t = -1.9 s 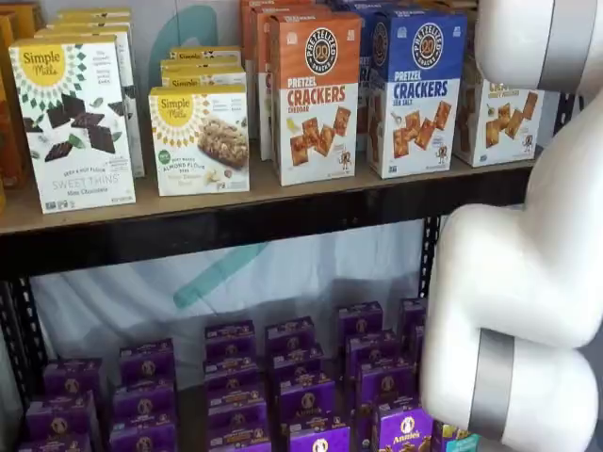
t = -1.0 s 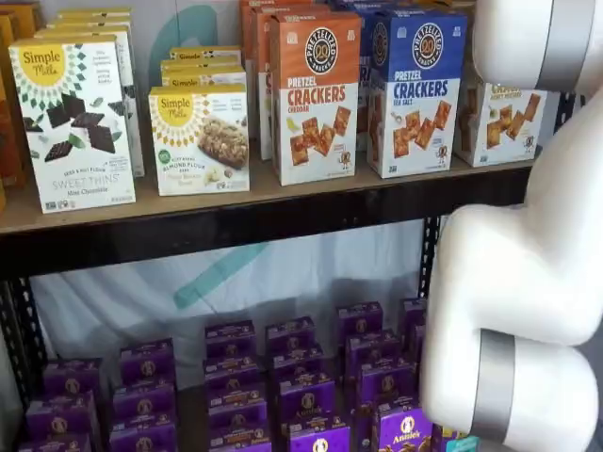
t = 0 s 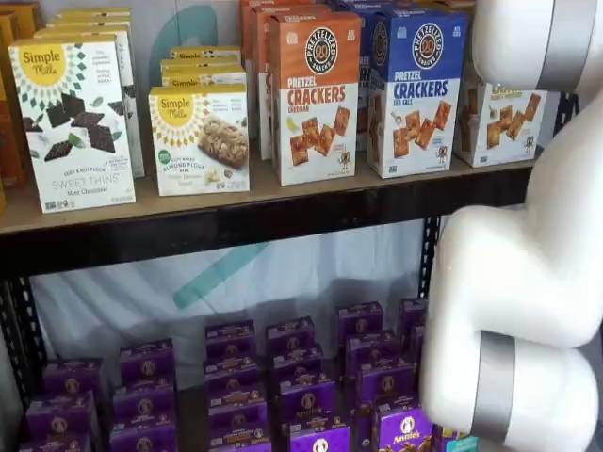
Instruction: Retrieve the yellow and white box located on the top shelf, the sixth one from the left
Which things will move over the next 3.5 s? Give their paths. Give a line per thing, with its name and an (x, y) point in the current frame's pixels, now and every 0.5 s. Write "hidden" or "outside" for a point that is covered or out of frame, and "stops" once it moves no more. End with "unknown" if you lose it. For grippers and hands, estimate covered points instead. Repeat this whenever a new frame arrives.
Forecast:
yellow and white pretzel crackers box: (507, 88) (507, 88) (506, 88) (507, 88) (510, 87) (513, 87) (520, 87) (542, 98)

